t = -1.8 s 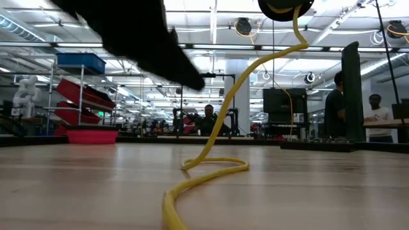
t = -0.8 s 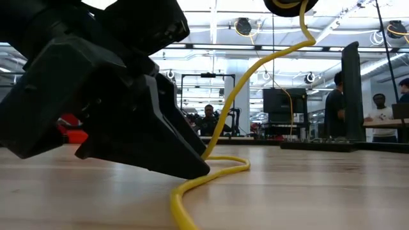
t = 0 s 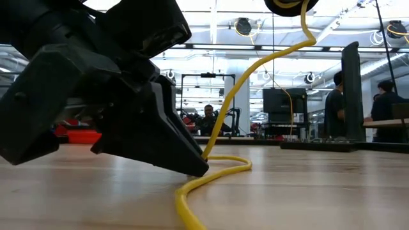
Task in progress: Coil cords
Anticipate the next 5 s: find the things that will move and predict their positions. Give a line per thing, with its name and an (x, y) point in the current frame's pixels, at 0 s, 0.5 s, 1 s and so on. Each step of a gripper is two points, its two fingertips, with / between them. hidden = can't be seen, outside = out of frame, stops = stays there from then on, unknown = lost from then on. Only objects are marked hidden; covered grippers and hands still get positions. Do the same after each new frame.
yellow cord: (211, 145) (229, 160) (219, 152) (179, 116) (163, 96) (131, 82) (124, 75) (134, 69) (140, 64) (141, 64) (145, 56)
black spool: (291, 0) (291, 0) (292, 0) (294, 0) (292, 0) (282, 0) (281, 1) (267, 8) (247, 27) (219, 42) (195, 39)
robot's left gripper: (204, 162)/(203, 171) (207, 168)/(207, 169) (200, 148)/(200, 148) (159, 147)/(159, 147) (166, 85)/(166, 85) (163, 10)/(163, 10) (162, 11)/(162, 11) outside outside outside outside
robot's right gripper: outside outside outside outside outside outside outside outside (264, 25)/(264, 25) (229, 42)/(229, 42) (200, 16)/(200, 16)

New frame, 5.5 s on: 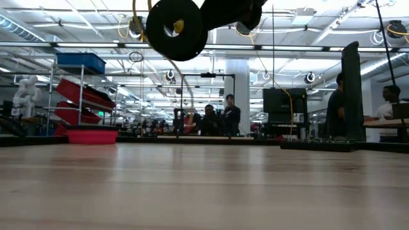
yellow cord: (153, 43) (167, 40) (177, 41) (186, 49) (176, 56) (153, 59) (150, 67) (180, 63) (150, 58) (71, 62) (85, 102)
black spool: (177, 29) (180, 31) (182, 32) (175, 28) (175, 17) (180, 5) (185, 0) (195, 0) (207, 0) (217, 0) hidden
robot's left gripper: outside outside outside outside outside outside outside outside outside (110, 14)/(102, 7) (84, 45)/(65, 42)
robot's right gripper: (196, 28)/(196, 28) (198, 30)/(198, 30) (199, 33)/(199, 33) (187, 50)/(187, 50) (182, 42)/(182, 42) (191, 12)/(191, 12) (196, 3)/(196, 3) (214, 16)/(214, 16) (230, 17)/(230, 17) (240, 5)/(240, 5) outside

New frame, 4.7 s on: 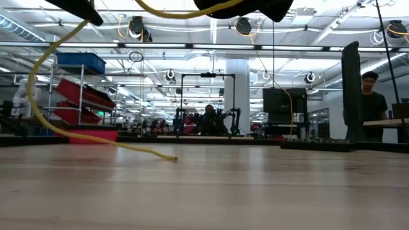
yellow cord: (40, 64) (115, 128) (152, 131) (151, 130) (151, 130) (151, 130) (151, 130) (146, 121) (148, 124) (152, 128) (152, 129)
robot's left gripper: (103, 22)/(94, 18) (81, 46)/(63, 42) outside outside outside outside outside outside outside outside outside
robot's right gripper: (240, 6)/(240, 6) outside outside outside outside outside outside outside outside outside outside

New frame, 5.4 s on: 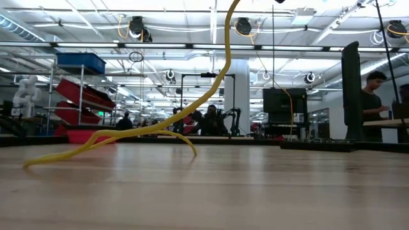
yellow cord: (152, 129) (127, 123) (103, 117) (50, 149) (27, 144) (26, 141) (26, 137) (30, 135) (37, 133) (46, 128) (56, 122)

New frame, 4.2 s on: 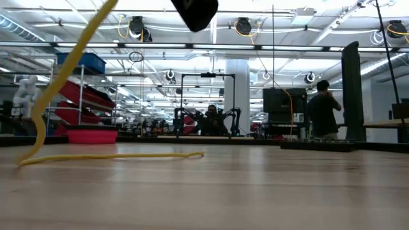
yellow cord: (41, 131) (50, 126) (59, 120) (58, 116) (58, 112) (46, 112) (40, 112) (56, 113) (101, 110) (177, 103) (184, 112)

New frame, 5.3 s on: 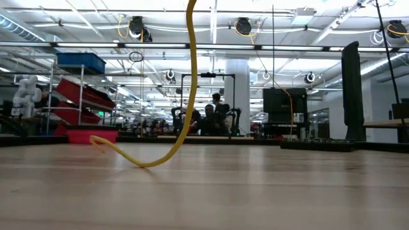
yellow cord: (189, 118) (187, 112) (191, 103) (186, 103) (151, 97) (160, 97) (157, 97) stops

